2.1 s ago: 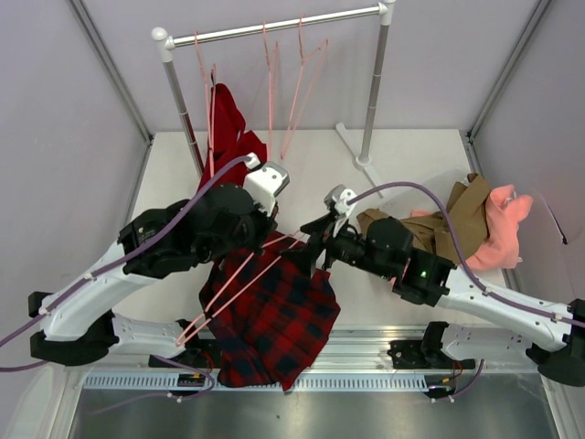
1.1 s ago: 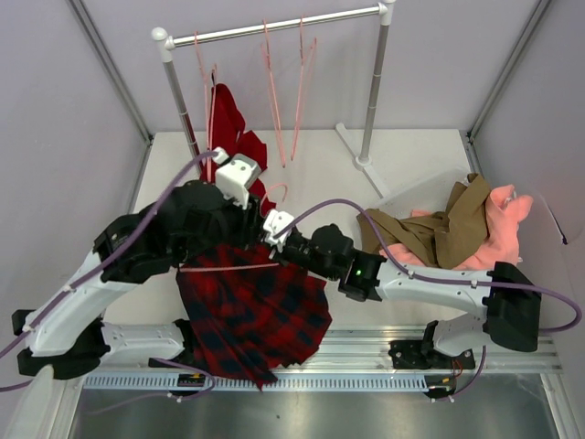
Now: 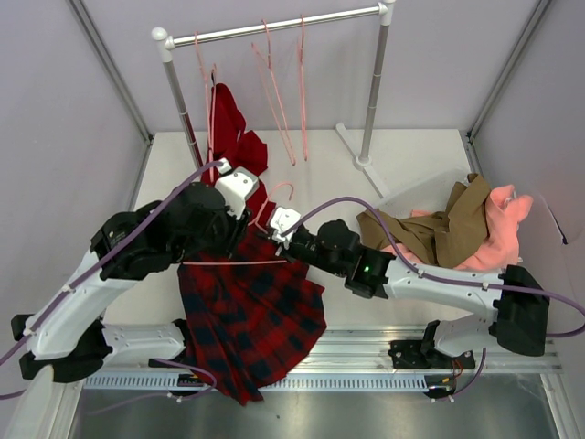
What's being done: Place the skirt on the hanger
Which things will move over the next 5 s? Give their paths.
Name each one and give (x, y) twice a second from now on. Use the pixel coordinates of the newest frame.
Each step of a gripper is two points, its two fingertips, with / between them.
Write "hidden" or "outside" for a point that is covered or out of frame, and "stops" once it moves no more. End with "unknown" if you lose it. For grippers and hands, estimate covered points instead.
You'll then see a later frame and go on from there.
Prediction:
red and navy plaid skirt: (250, 307) (250, 309) (249, 308) (258, 310) (278, 312) (288, 319) (289, 323) (289, 321) (289, 322) (289, 304) (288, 273)
pink wire hanger: (245, 241) (235, 246) (215, 240) (218, 226) (239, 211) (258, 221) (241, 249) (235, 249) (234, 249) (234, 228) (239, 197)
robot's left gripper: (233, 225)/(246, 235) (218, 236)/(232, 242) (199, 231)/(214, 235) (183, 227)/(199, 229) (209, 214)/(224, 217) (246, 224)/(258, 228) (229, 255)/(242, 256) (222, 256)/(235, 257) (221, 254)/(233, 255) (219, 230)/(233, 231) (220, 202)/(234, 206)
robot's right gripper: (260, 233)/(260, 232) (291, 242)/(312, 221) (297, 262)/(319, 250) (286, 260)/(289, 258) (333, 265)/(333, 265) (352, 294)/(381, 295) (322, 245)/(351, 245) (313, 212)/(337, 220) (315, 231)/(330, 235) (323, 199)/(323, 199) (338, 196)/(338, 196)

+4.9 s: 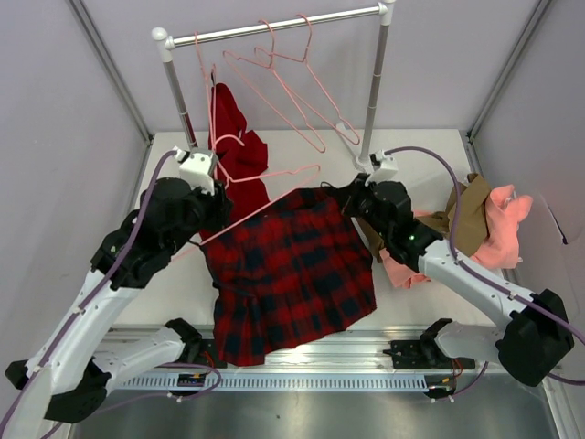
red and navy plaid skirt: (288, 273) (287, 274) (290, 273) (290, 273) (289, 272) (289, 272) (289, 272) (290, 272) (289, 273) (280, 270) (257, 261)
pink wire hanger: (238, 196) (248, 209) (253, 206) (251, 206) (249, 201) (250, 197) (252, 198) (257, 198) (261, 197) (255, 188) (233, 171)
robot's left gripper: (219, 199)/(232, 203) (231, 214)/(243, 219) (240, 213)/(252, 217) (235, 213)/(248, 216) (234, 208)/(246, 211) (238, 205)/(250, 208) (242, 205)/(254, 207) (248, 208)/(260, 209) (250, 205)/(262, 206) (245, 188)/(257, 191) (213, 172)/(227, 175)
robot's right gripper: (335, 191)/(335, 191) (338, 198)/(338, 198) (339, 195)/(339, 195) (340, 194)/(340, 194) (338, 194)/(338, 194) (333, 194)/(333, 194) (330, 194)/(330, 194) (326, 193)/(326, 193) (309, 203)/(309, 203) (312, 207)/(337, 206) (346, 170)/(378, 174)

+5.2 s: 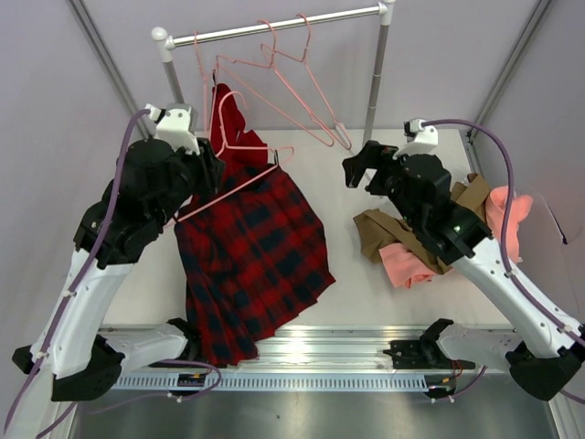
red and navy plaid skirt: (249, 258) (250, 244) (251, 240) (252, 242) (254, 254) (251, 262) (255, 262) (260, 266) (266, 272) (269, 272) (270, 269)
pink wire hanger: (226, 165) (224, 151) (228, 153) (235, 165) (240, 178) (239, 184) (246, 182) (250, 193) (252, 205) (251, 207) (247, 201)
robot's left gripper: (208, 161)/(223, 163) (207, 144)/(222, 143) (217, 139)/(232, 140) (219, 150)/(233, 153) (226, 160)/(239, 165) (217, 165)/(237, 176) (194, 161)/(227, 190) (239, 181)/(250, 195) (249, 202)/(252, 207) (254, 215)/(254, 216) (246, 207)/(246, 207)
robot's right gripper: (346, 161)/(379, 164) (351, 141)/(385, 142) (304, 130)/(327, 121) (254, 174)/(269, 142) (242, 156)/(242, 154) (240, 162)/(240, 162) (252, 159)/(252, 159) (260, 173)/(260, 173) (262, 183)/(262, 183) (264, 193)/(264, 193) (257, 190)/(268, 156)

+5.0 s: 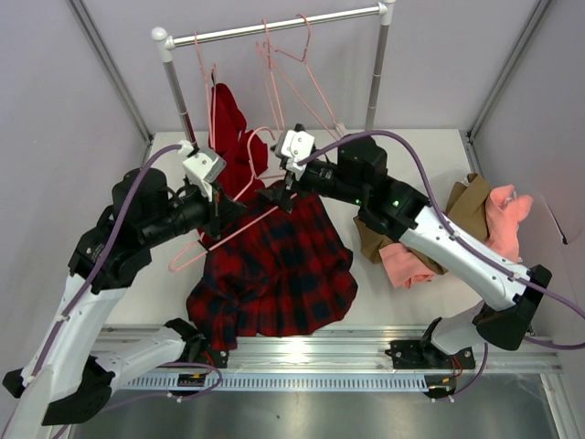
red and navy plaid skirt: (271, 269) (269, 266) (265, 266) (262, 267) (259, 267) (257, 267) (258, 268) (257, 268) (257, 268) (259, 251) (271, 206)
pink wire hanger: (247, 200) (240, 193) (232, 200) (221, 205) (216, 201) (215, 201) (215, 204) (213, 204) (211, 203) (220, 174) (245, 119)
pink wire hanger: (273, 92) (273, 93) (274, 93) (268, 89) (266, 93) (270, 98) (271, 97) (282, 93) (294, 89) (324, 86) (349, 85)
pink wire hanger: (306, 86) (306, 86) (306, 86) (307, 86) (308, 87) (307, 88) (306, 89) (307, 88) (309, 88) (331, 85) (353, 84)
robot's left gripper: (245, 206)/(245, 206) (237, 190)/(237, 190) (231, 214)/(231, 214) (220, 212)/(220, 212) (214, 204)/(214, 205) (218, 208)/(218, 208) (216, 212)/(216, 212) (212, 214)/(212, 215) (210, 212)/(210, 213) (218, 185)/(218, 185) (245, 129)/(245, 129)
robot's right gripper: (256, 189)/(270, 150) (301, 139)/(338, 117) (286, 87)/(321, 78) (256, 104)/(276, 97) (289, 92)/(289, 92) (278, 94)/(303, 88) (246, 81)/(278, 74) (263, 103)/(274, 101) (293, 94)/(293, 94) (326, 93)/(326, 93) (350, 93)/(350, 93)

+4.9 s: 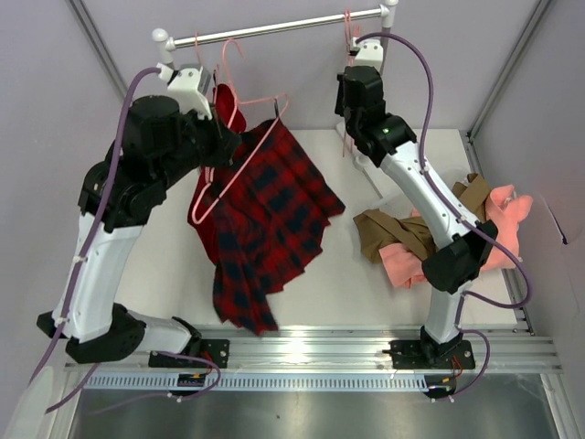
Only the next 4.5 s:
red and navy plaid skirt: (267, 217) (286, 185) (309, 184) (315, 189) (293, 162) (284, 158) (278, 161) (273, 163) stops
pink wire hanger: (238, 129) (271, 99) (306, 99) (307, 106) (274, 80) (261, 82) (254, 93) (248, 102) stops
robot's left gripper: (239, 137)/(239, 137) (274, 100)/(274, 100) (318, 110)/(319, 110) (321, 110)/(322, 110) (275, 79)/(275, 79) (275, 76)/(276, 76) (259, 96)/(259, 96) (240, 97)/(258, 92) (205, 71)/(248, 71) (251, 179)/(280, 196)
robot's right gripper: (348, 93)/(348, 93) (352, 93)/(352, 93) (355, 92)/(355, 92) (356, 92)/(356, 92) (357, 94)/(357, 94) (357, 95)/(357, 95) (346, 97)/(349, 97) (325, 104)/(354, 100) (381, 94)/(418, 99) (442, 199)/(475, 221)

